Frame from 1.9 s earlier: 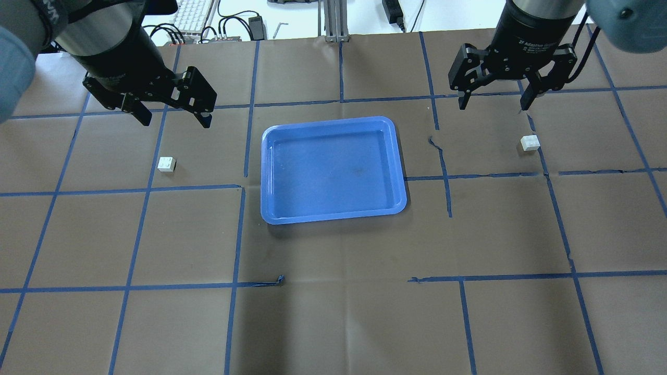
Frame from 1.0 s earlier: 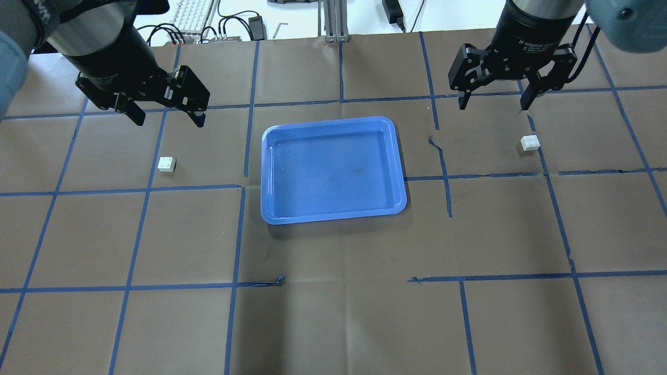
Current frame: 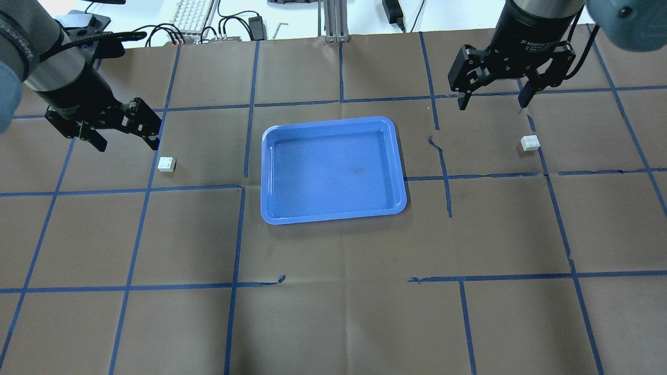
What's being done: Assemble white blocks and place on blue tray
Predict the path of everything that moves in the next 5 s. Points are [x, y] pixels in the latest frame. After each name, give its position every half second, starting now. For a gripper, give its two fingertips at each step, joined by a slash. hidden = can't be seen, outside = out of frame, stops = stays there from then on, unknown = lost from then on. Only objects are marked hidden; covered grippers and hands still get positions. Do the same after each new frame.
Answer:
white block: [166, 165] [166, 165] [166, 165] [166, 165] [166, 165] hidden [232, 147] [268, 157] hidden hidden hidden
white block: [529, 144] [529, 144] [529, 144] [529, 144] [529, 144] [529, 144] [529, 144] [529, 144] [532, 141] [536, 135] [539, 130]
robot's left gripper: [115, 148]/[160, 147] [126, 150]/[164, 152] [140, 153]/[174, 157] [149, 160]/[180, 164] [158, 164]/[177, 167] [161, 155]/[172, 159] [195, 138]/[204, 147] [265, 151]/[270, 164] [310, 159]/[311, 172] [326, 170]/[327, 183] [327, 169]/[328, 183]
robot's right gripper: [465, 104]/[518, 97] [488, 105]/[528, 83] [542, 106]/[551, 71] [579, 101]/[566, 65] [572, 114]/[561, 79] [549, 138]/[540, 107] [540, 155]/[530, 124] [539, 158]/[528, 128] [539, 158]/[530, 133] [537, 150]/[533, 138] [544, 139]/[540, 127]

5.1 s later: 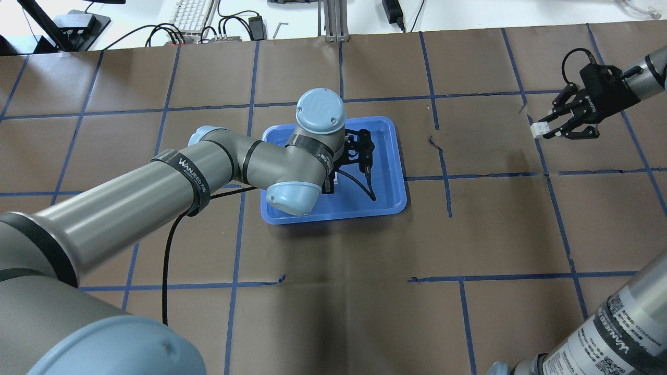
white block: [540, 129] [530, 111] [499, 106] [455, 113] [405, 130] [356, 148] [348, 165] [347, 170] [344, 174] stops
robot's left gripper: [327, 169]/[328, 184] [316, 154]/[319, 183] [278, 147]/[285, 177] [226, 143]/[250, 173] [183, 136]/[228, 159] [168, 140]/[219, 157] [157, 139]/[209, 154] stops
robot's right gripper: [545, 137]/[541, 125] [542, 116]/[539, 103] [503, 111]/[499, 98] [439, 121]/[436, 108] [380, 143]/[379, 130] [352, 160]/[352, 147] [351, 172]/[351, 160] [351, 177]/[351, 164] [347, 181]/[346, 169] stops

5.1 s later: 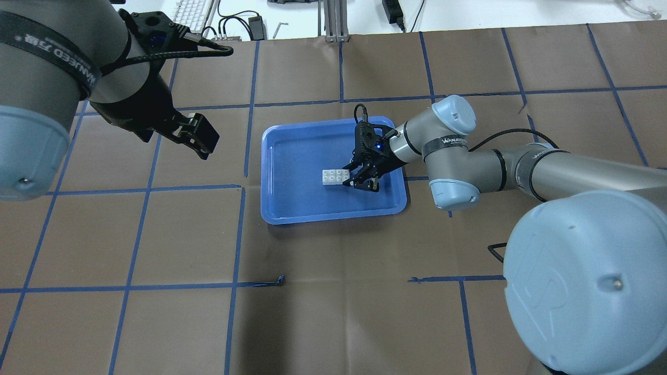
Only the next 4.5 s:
robot's left gripper: [154, 138]/[206, 153] [154, 138]/[206, 153] [153, 139]/[206, 154] [152, 140]/[204, 155] [150, 141]/[203, 156] [148, 143]/[201, 158] [146, 146]/[199, 161] [140, 145]/[194, 158] [143, 150]/[199, 149] [143, 157]/[198, 152]
robot's right gripper: [346, 183]/[346, 171] [346, 183]/[346, 171] [346, 185]/[346, 168] [346, 184]/[345, 167] [345, 182]/[345, 164] [347, 178]/[350, 146] [360, 161]/[373, 132] [387, 145]/[410, 120] [430, 128]/[470, 112] [460, 118]/[513, 111]

